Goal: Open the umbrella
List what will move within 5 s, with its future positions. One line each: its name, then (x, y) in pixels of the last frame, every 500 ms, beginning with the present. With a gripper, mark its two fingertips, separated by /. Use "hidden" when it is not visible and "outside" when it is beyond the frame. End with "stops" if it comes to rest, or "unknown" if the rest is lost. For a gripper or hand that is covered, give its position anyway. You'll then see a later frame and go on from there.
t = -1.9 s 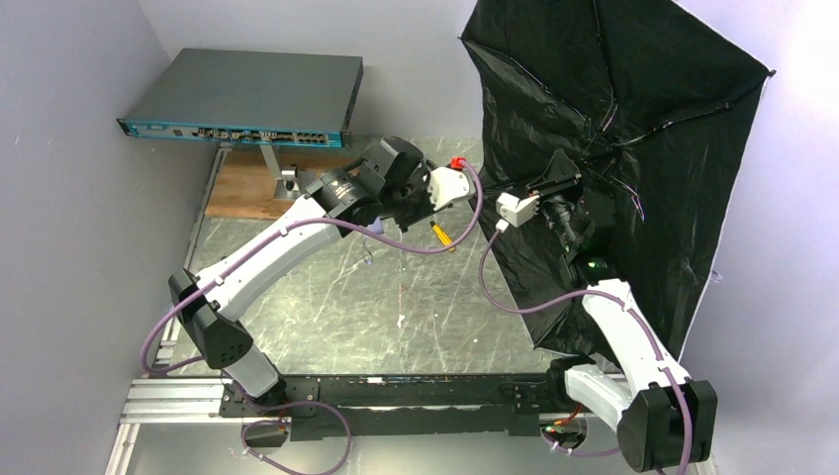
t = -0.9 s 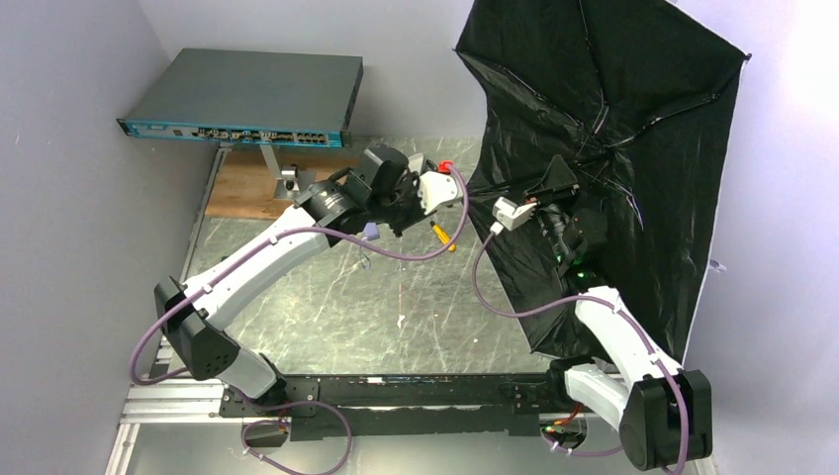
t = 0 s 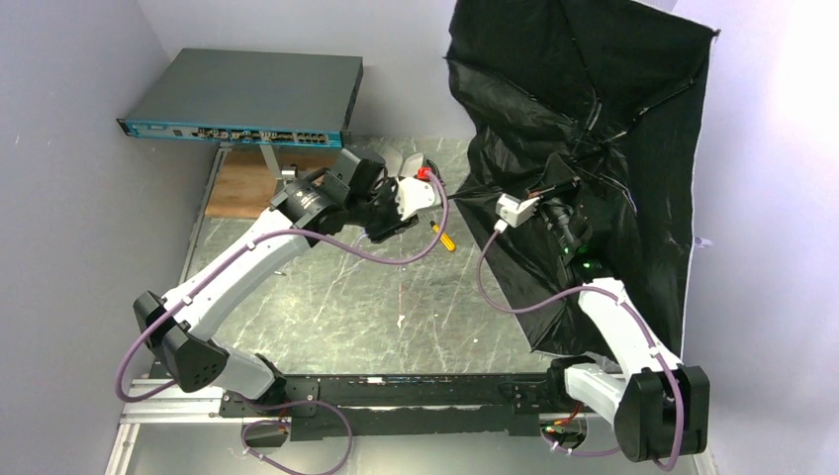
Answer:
lavender umbrella with black lining: (582, 165) (575, 170) (567, 171) (560, 171) (559, 171) (577, 173) (582, 173) (585, 176) (585, 176) (587, 176) (578, 169)
robot's left gripper: (400, 213)/(405, 230) (385, 210)/(390, 230) (381, 219)/(381, 221) (374, 220)/(375, 222) (367, 224)/(370, 235) (378, 213)/(381, 234) (379, 202)/(382, 228) (382, 194)/(384, 212) (389, 182)/(394, 216) (397, 198)/(400, 215) (382, 209)/(382, 209)

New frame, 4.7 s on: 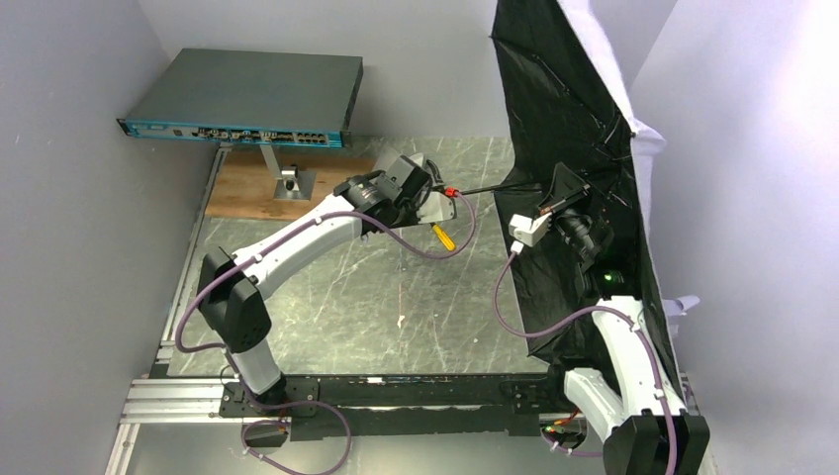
lavender umbrella with black lining: (582, 176) (574, 163) (565, 152) (571, 150) (576, 147) (581, 148) (587, 149) (599, 157) (605, 164) (593, 142) (570, 127)
robot's left gripper: (386, 207)/(387, 216) (382, 205)/(382, 206) (382, 204)/(383, 205) (384, 202)/(384, 203) (389, 203)/(389, 204) (390, 203)/(390, 203) (392, 201)/(392, 202) (398, 209)/(399, 210) (409, 220)/(409, 221) (415, 218)/(415, 219) (450, 218)/(450, 219)
robot's right gripper: (559, 167)/(559, 165) (547, 152)/(547, 149) (542, 143)/(542, 141) (551, 141)/(552, 137) (556, 140)/(556, 136) (558, 135)/(558, 131) (564, 138)/(564, 134) (585, 153)/(589, 135) (572, 202)/(577, 174) (542, 212)/(576, 177) (517, 263)/(545, 233)

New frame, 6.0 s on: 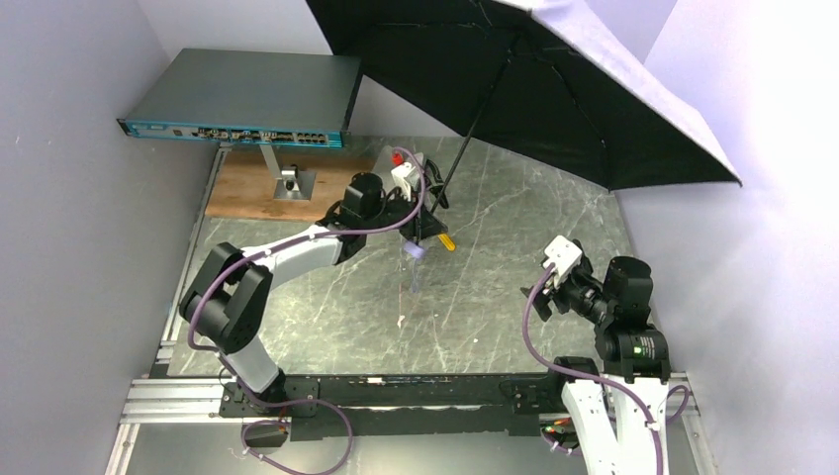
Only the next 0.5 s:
lavender umbrella with black lining: (527, 100) (514, 161)
robot's left gripper: (442, 225)/(447, 229) (381, 235)/(400, 259)
robot's right gripper: (522, 287)/(548, 259) (528, 310)/(551, 283)

